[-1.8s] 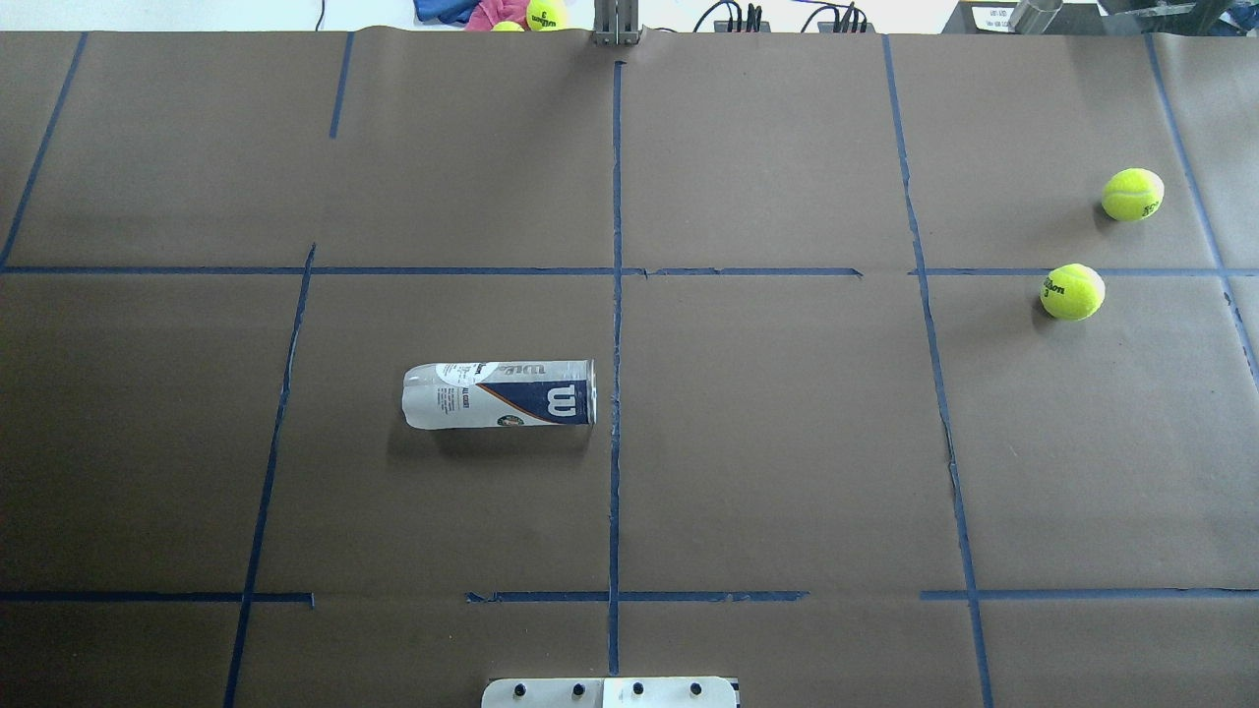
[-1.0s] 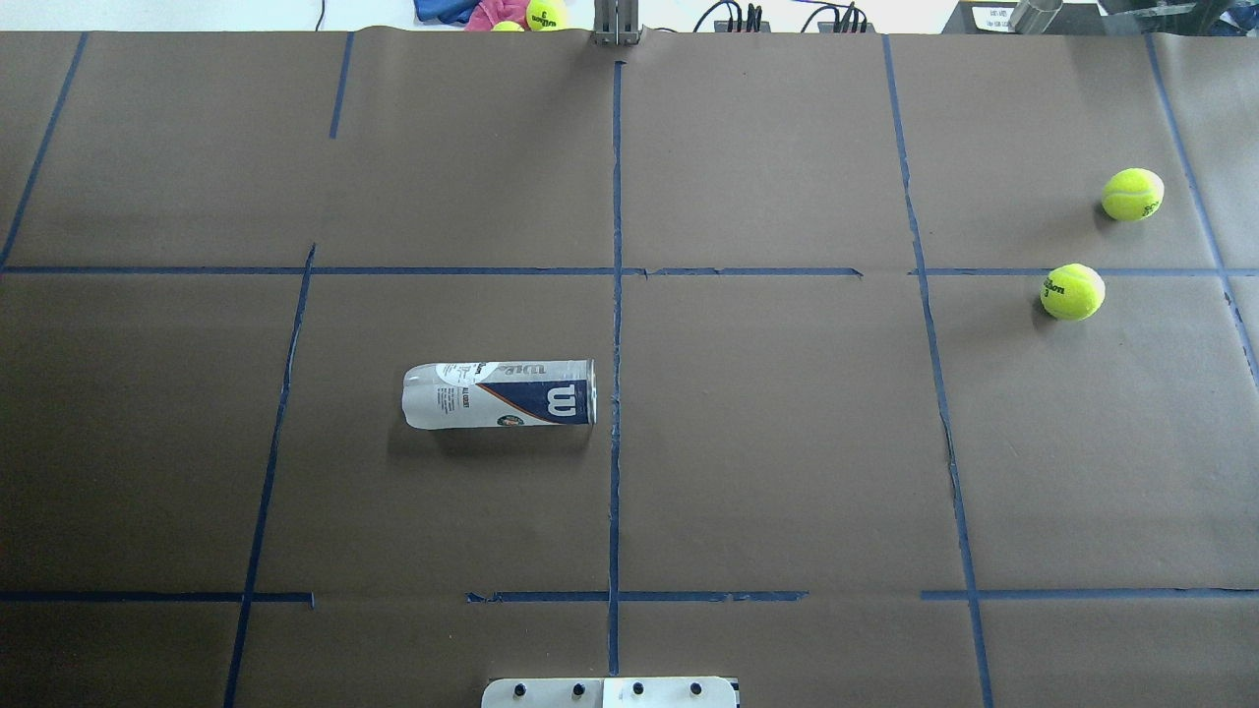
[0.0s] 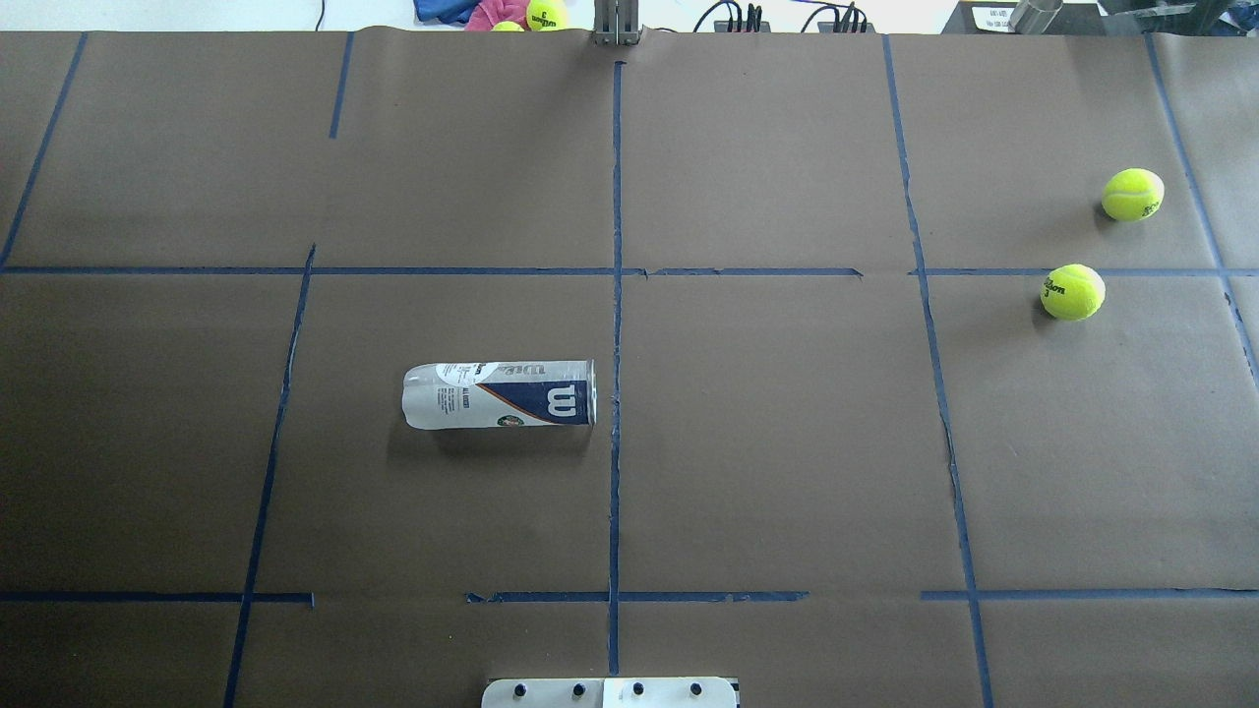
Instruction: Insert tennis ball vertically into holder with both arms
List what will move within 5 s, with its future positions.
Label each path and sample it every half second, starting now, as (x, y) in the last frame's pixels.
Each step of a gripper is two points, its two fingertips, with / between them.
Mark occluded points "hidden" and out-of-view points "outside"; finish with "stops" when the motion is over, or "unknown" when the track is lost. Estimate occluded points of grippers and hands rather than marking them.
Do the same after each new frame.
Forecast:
robot's left gripper: outside (168, 108)/(199, 176) (392, 177)/(412, 254) (501, 272)/(518, 352) (558, 314)/(570, 394) (566, 335)/(576, 411) (559, 349)/(566, 424) (562, 356)/(568, 430) (567, 361)/(572, 434) stops

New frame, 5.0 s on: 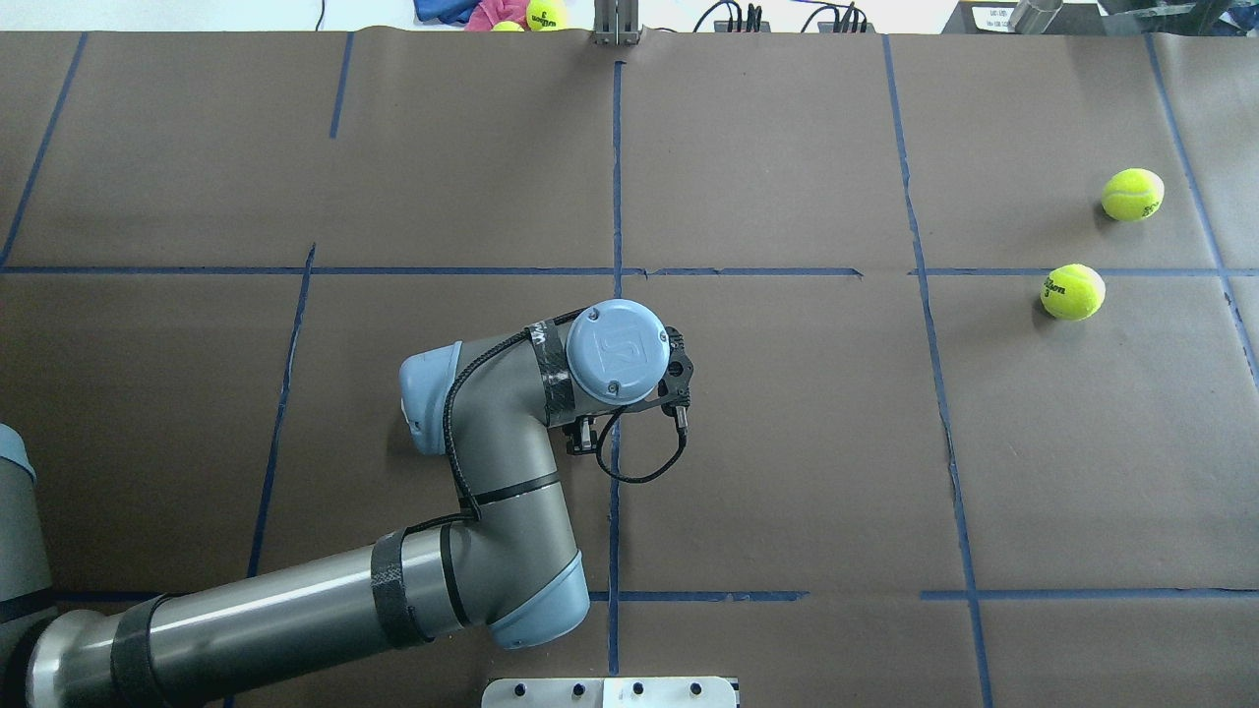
clear Wilson tennis ball can: hidden (519, 350) (570, 303) (622, 255) (655, 217) (632, 212) (615, 239) (611, 257) stops
robot's left gripper: (571, 366)/(575, 427) (589, 319)/(595, 380) (628, 232)/(648, 299) (686, 161)/(724, 227) (684, 144)/(725, 206) (634, 149)/(671, 203) (616, 191)/(652, 241) (613, 201)/(650, 251) stops
robot's right gripper: outside outside outside outside outside outside outside outside outside outside (1121, 247)/(1180, 224)

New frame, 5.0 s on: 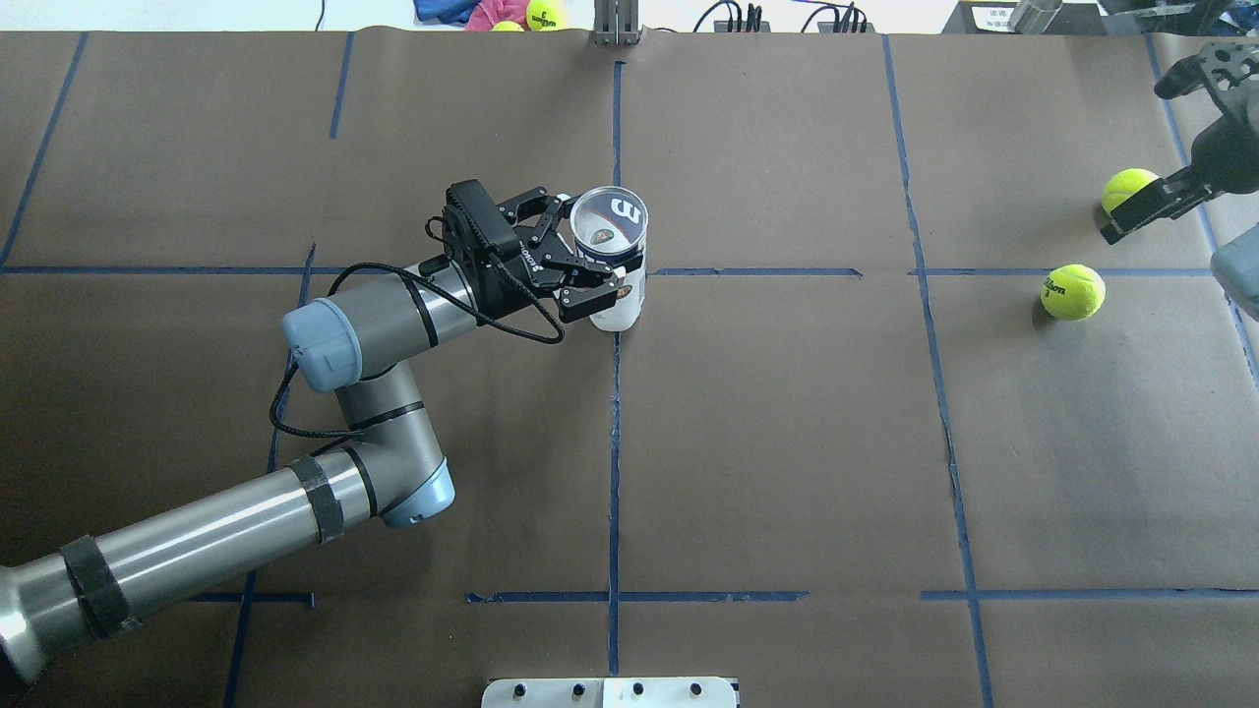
yellow tennis ball: (1072, 291) (1072, 291) (1072, 291) (1072, 291) (1057, 275) (1028, 245) (860, 191) (748, 184) (639, 179) (605, 188) (613, 298)
robot's right gripper: (1115, 248)/(1174, 225) (1059, 273)/(1117, 251) (1046, 304)/(1102, 280) (1047, 316)/(1100, 292) (1033, 301)/(1072, 282) (963, 244)/(1010, 232) (820, 202)/(877, 202) (653, 188)/(718, 198) (573, 179)/(637, 191) (582, 192)/(646, 203) (572, 190)/(662, 204)

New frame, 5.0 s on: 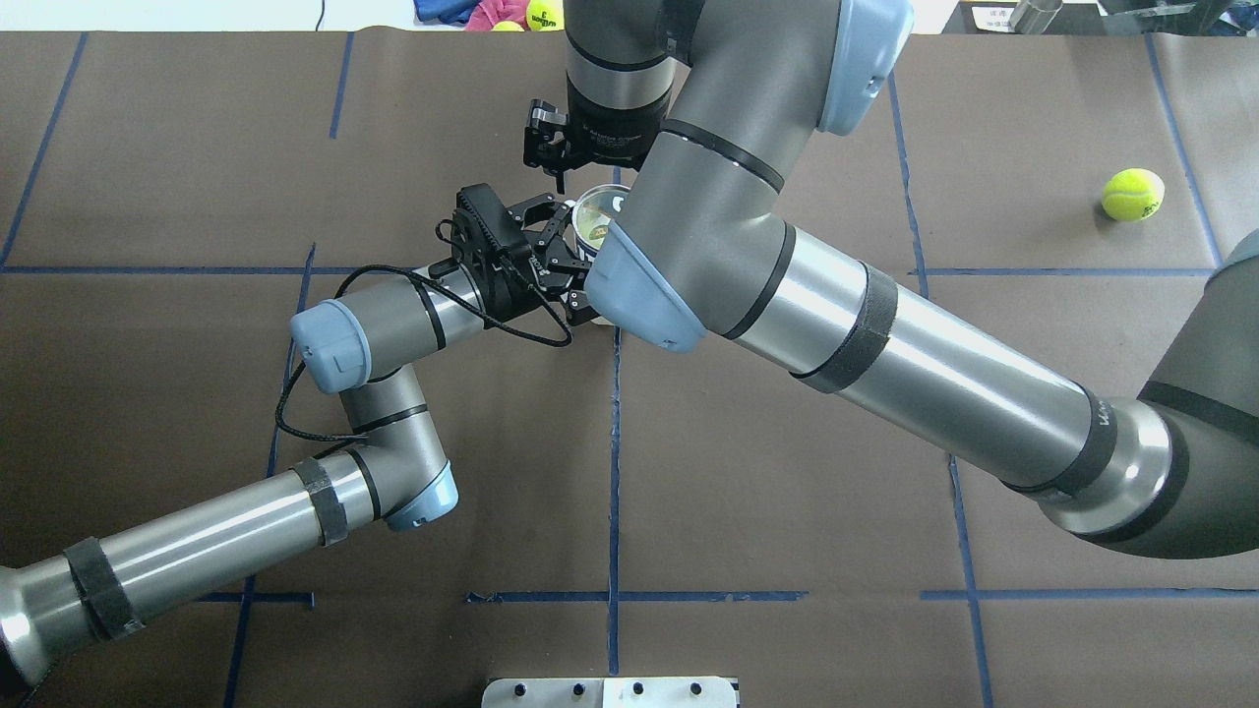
yellow tennis ball: (1131, 195) (1131, 195) (1131, 195) hidden (1131, 195) (1131, 195) (1131, 195) (1131, 195) (1129, 195) (1079, 135) (1002, 130)
robot's right gripper: (572, 190)/(662, 204) (577, 195)/(667, 207) (691, 168)/(778, 168) (902, 131)/(980, 113) (1068, 152)/(1129, 124) (1130, 203)/(1182, 171) (1135, 216)/(1187, 181) (1124, 232)/(1174, 196) (1121, 226)/(1155, 201) (1072, 174)/(1110, 154) (990, 146)/(1036, 136)

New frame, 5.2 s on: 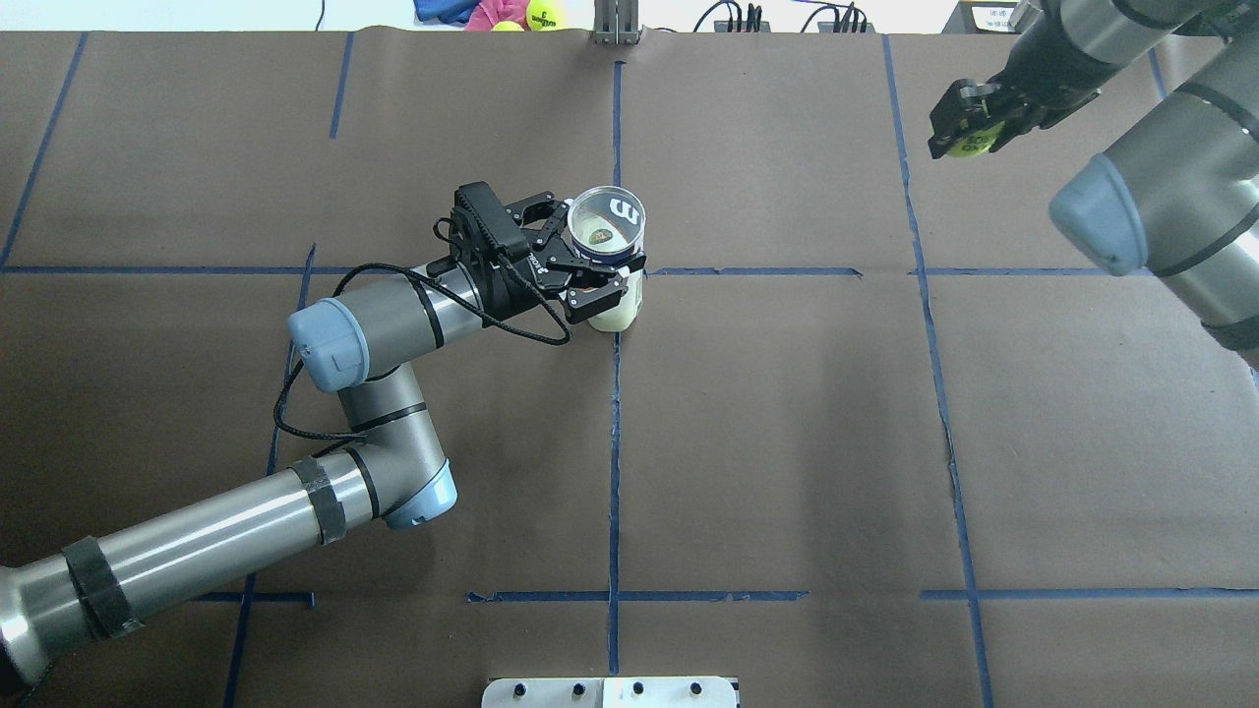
yellow tennis ball: (972, 130) (770, 173) (676, 191) (611, 208) (609, 232) (612, 264) stops
robot's left gripper: (615, 207)/(654, 258) (616, 207)/(655, 258) (616, 207)/(655, 258) (617, 206)/(656, 258) (617, 206)/(656, 258) (619, 205)/(658, 257) (624, 179)/(670, 241) (611, 117)/(663, 179) (502, 46)/(552, 106) outside/(401, 51) outside/(267, 14)
robot's right gripper: (943, 157)/(993, 151) (746, 193)/(806, 198) (616, 206)/(680, 214) (580, 222)/(643, 228) (565, 221)/(654, 227) (569, 213)/(663, 217) (671, 169)/(762, 165) (848, 135)/(929, 121) (1065, 130)/(1136, 103) outside outside

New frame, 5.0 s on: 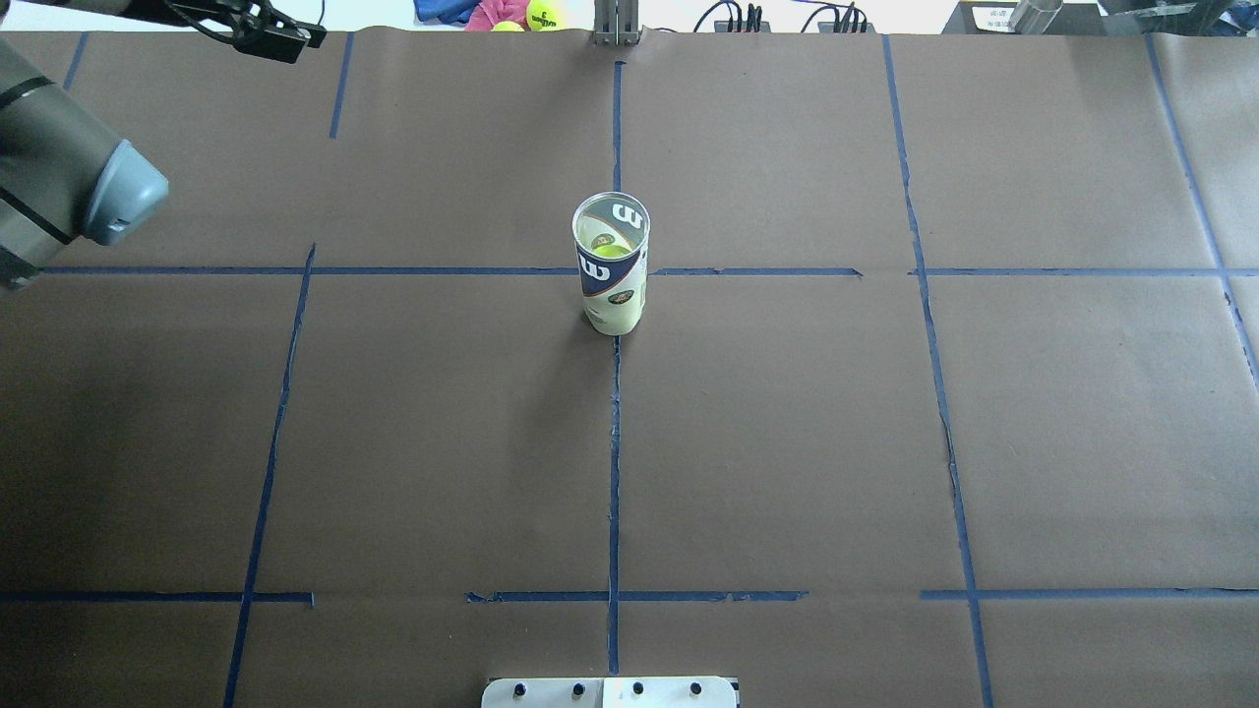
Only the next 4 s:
robot's left gripper: outside/(258, 12) (47, 6)/(112, 35) outside outside outside outside stops

